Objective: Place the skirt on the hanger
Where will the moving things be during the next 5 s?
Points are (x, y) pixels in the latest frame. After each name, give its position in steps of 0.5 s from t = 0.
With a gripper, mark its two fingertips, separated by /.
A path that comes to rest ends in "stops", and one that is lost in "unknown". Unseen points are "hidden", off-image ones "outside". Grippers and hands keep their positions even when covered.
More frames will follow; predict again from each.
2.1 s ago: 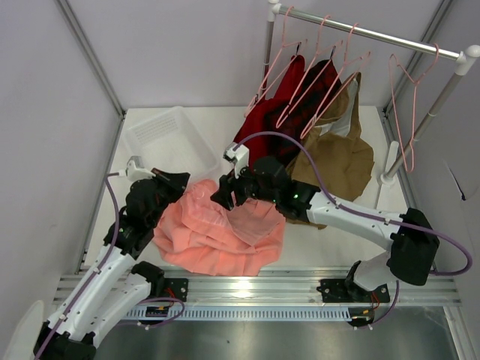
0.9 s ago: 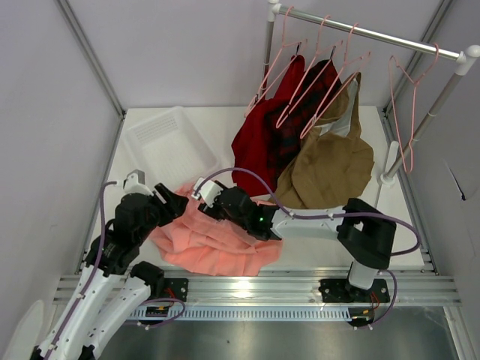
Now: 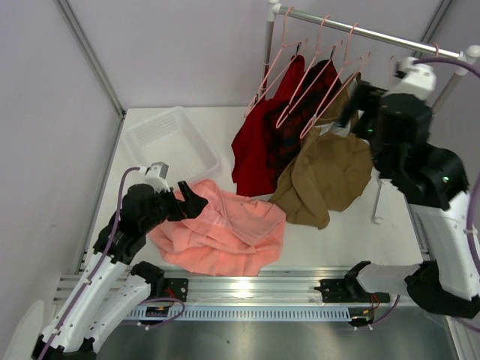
pink wire hanger: (408, 101) (408, 101) (408, 101) (407, 101) (408, 102) (408, 101) (410, 97) (407, 96) (377, 146) (351, 184) (326, 200)
robot's right gripper: (344, 105)/(377, 114) (395, 121)/(425, 136) (385, 130)/(410, 134) (390, 128)/(404, 129) (396, 127)/(402, 128) (401, 129)/(404, 129) (404, 123)/(404, 123) (399, 125)/(399, 125) (375, 173)/(375, 173) (352, 213)/(352, 213) (345, 230)/(345, 230)

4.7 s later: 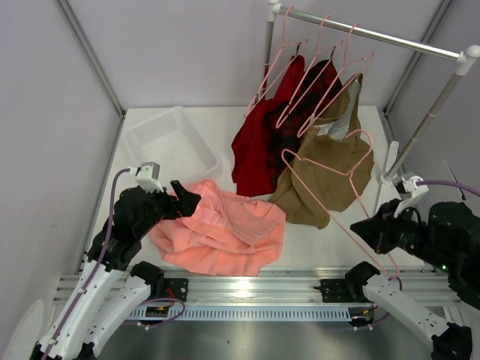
pink wire hanger: (341, 193) (311, 207) (289, 203) (282, 198) (276, 194) (274, 193) (273, 193) (271, 195) (262, 203) (256, 207) (247, 209)
robot's left gripper: (177, 197)/(199, 195) (187, 199)/(206, 197) (193, 205)/(207, 200) (193, 210)/(201, 202) (192, 206)/(196, 200) (192, 203)/(195, 196) (193, 202)/(195, 195) (194, 195)/(194, 195) (186, 186)/(186, 186) stops
robot's right gripper: (352, 225)/(352, 225) (320, 238)/(320, 238) (303, 231)/(303, 231) (294, 226)/(294, 226) (289, 221)/(289, 221) (286, 218)/(286, 218) (286, 219)/(286, 219) (286, 220)/(286, 220) (279, 228)/(279, 228) (273, 231)/(273, 231) (264, 235)/(264, 235)

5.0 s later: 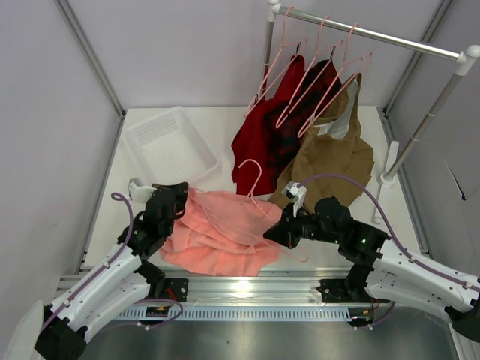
pink wire hanger: (247, 209) (242, 209) (239, 204) (236, 201) (232, 203) (224, 203) (220, 202) (219, 199) (218, 197) stops
robot's left gripper: (185, 183)/(185, 183) (184, 183)/(184, 183) (184, 182)/(184, 182) (186, 181)/(186, 181) (186, 177)/(186, 177) (185, 174)/(185, 174) (185, 173)/(185, 173) (170, 159)/(184, 151) (208, 193)/(224, 196) (221, 193)/(236, 196) (232, 191)/(232, 191)
robot's right gripper: (264, 235)/(264, 235) (260, 235)/(260, 235) (256, 228)/(256, 228) (252, 225)/(252, 225) (250, 226)/(250, 226) (237, 228)/(237, 228) (231, 227)/(231, 227) (229, 223)/(229, 223) (227, 220)/(227, 220) (224, 222)/(224, 222) (224, 222)/(224, 222)

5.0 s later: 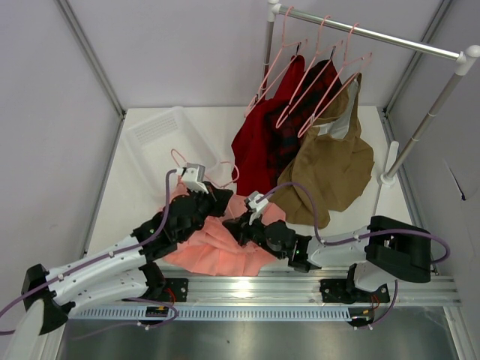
pink wire hanger: (217, 195) (205, 196) (193, 196) (188, 200) (187, 200) (186, 201) (185, 201) (183, 201) (171, 198) (181, 202) (192, 202)
robot's left gripper: (231, 191)/(231, 191) (221, 187)/(221, 187) (207, 188)/(207, 188) (203, 194)/(203, 194) (200, 195)/(200, 195) (198, 196)/(198, 196) (197, 196)/(197, 196) (197, 195)/(197, 195) (183, 192)/(183, 192) (192, 196)/(192, 196) (203, 197)/(203, 197)
robot's right gripper: (223, 222)/(223, 222) (231, 227)/(241, 220) (250, 236)/(262, 227) (239, 241)/(250, 226) (233, 236)/(244, 221) (234, 228)/(241, 219) (232, 232)/(242, 218) (241, 223)/(241, 223) (219, 219)/(219, 219) (237, 211)/(237, 211) (251, 209)/(251, 209)

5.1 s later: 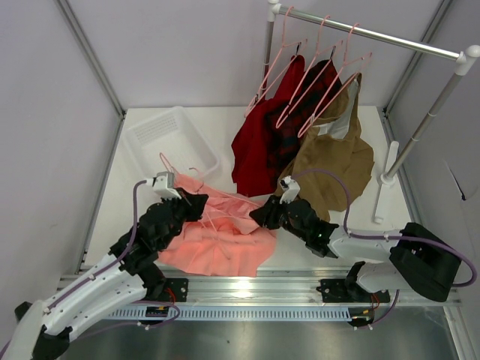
pink wire hanger: (195, 202) (197, 201) (195, 200) (193, 198) (191, 194) (189, 190) (187, 191) (184, 196) (186, 195) (189, 196) (188, 199)
robot's left gripper: (206, 195)/(206, 195) (207, 190)/(207, 190) (205, 191)/(205, 191) (204, 193)/(204, 193) (203, 192)/(203, 192) (197, 177)/(197, 177) (184, 173)/(184, 173) (184, 183)/(184, 183) (188, 182)/(188, 182) (190, 185)/(190, 185) (189, 187)/(189, 187)
robot's right gripper: (251, 212)/(256, 212) (248, 199)/(263, 196) (260, 217)/(279, 218) (245, 220)/(262, 223) (250, 219)/(250, 219) (244, 212)/(244, 212) (226, 206)/(226, 206) (236, 207)/(236, 207) (249, 205)/(259, 203) (223, 195)/(238, 192) (222, 219)/(235, 215)

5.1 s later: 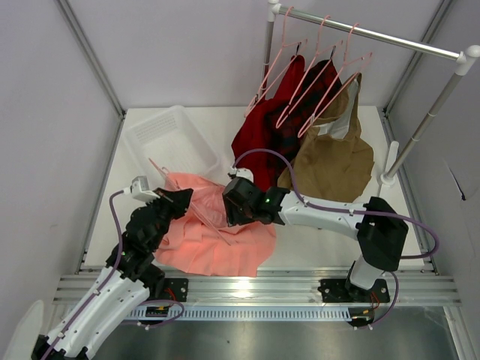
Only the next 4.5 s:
pink wire hanger: (187, 200) (192, 202) (192, 201) (193, 200) (193, 200) (194, 199) (194, 196) (191, 191) stops
robot's left gripper: (190, 189)/(190, 189) (192, 196)/(192, 196) (191, 198)/(191, 198) (191, 199)/(191, 199) (191, 199)/(191, 199) (191, 199)/(191, 199) (192, 190)/(192, 190) (189, 181)/(189, 181) (184, 179)/(184, 179) (185, 175)/(185, 175)
robot's right gripper: (228, 220)/(242, 217) (231, 245)/(249, 239) (233, 230)/(249, 226) (227, 229)/(235, 223) (235, 235)/(243, 227) (242, 230)/(242, 230) (235, 222)/(235, 222) (236, 226)/(236, 226) (244, 223)/(244, 223) (240, 220)/(240, 220)

